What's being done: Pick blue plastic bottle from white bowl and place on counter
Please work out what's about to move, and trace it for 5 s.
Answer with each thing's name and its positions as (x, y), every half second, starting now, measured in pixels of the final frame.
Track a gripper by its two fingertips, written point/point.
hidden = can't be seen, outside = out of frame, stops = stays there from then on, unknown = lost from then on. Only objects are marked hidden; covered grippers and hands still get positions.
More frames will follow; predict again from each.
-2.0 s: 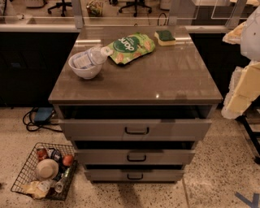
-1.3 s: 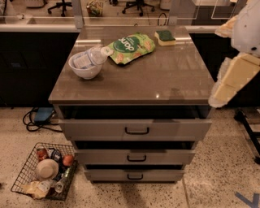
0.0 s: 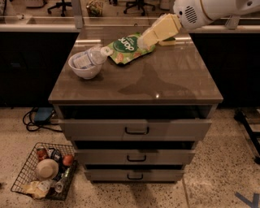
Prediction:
robot gripper: (141, 44)/(161, 17) (125, 47)/(144, 23) (110, 52)/(128, 29) (99, 58)/(116, 34) (94, 62)/(109, 39) (92, 65)/(106, 43) (90, 67)/(103, 48) (89, 66)/(101, 48) (87, 64)/(99, 48) (91, 60)/(98, 49) (93, 59)/(97, 50)

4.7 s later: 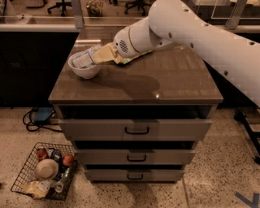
clear plastic bottle with blue label: (90, 57) (89, 56) (89, 56) (89, 54) (95, 43) (104, 29) (112, 15) (121, 33) (104, 35) (93, 36) (69, 61)
robot gripper: (93, 59)/(97, 50) (93, 58)/(97, 50) (93, 58)/(97, 50) (92, 53)/(97, 43) outside outside outside outside (144, 7)/(147, 2) (147, 18)/(150, 14) (142, 23)/(145, 18)

